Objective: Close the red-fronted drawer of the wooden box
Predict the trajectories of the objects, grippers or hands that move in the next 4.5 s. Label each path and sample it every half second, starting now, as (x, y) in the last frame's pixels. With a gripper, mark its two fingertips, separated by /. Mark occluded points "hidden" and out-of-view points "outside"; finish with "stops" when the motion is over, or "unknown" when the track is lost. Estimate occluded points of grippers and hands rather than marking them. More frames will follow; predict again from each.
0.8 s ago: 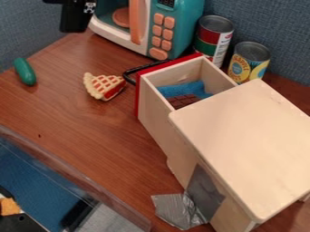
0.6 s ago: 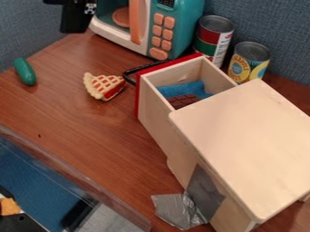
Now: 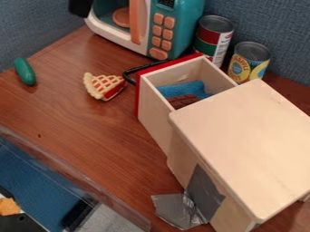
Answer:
red-fronted wooden drawer: (186, 102) (186, 102) (186, 102) (186, 102) (187, 102) (189, 105) (207, 124) (224, 141) (226, 143) (226, 143)
black robot gripper: (74, 14)/(84, 17) (104, 34)/(125, 33) (115, 53)/(142, 52) (117, 61)/(145, 60) (129, 74)/(157, 69) (142, 90)/(170, 80) (158, 107)/(186, 97) (180, 119)/(208, 108) (185, 110)/(213, 100) (137, 47)/(159, 32)

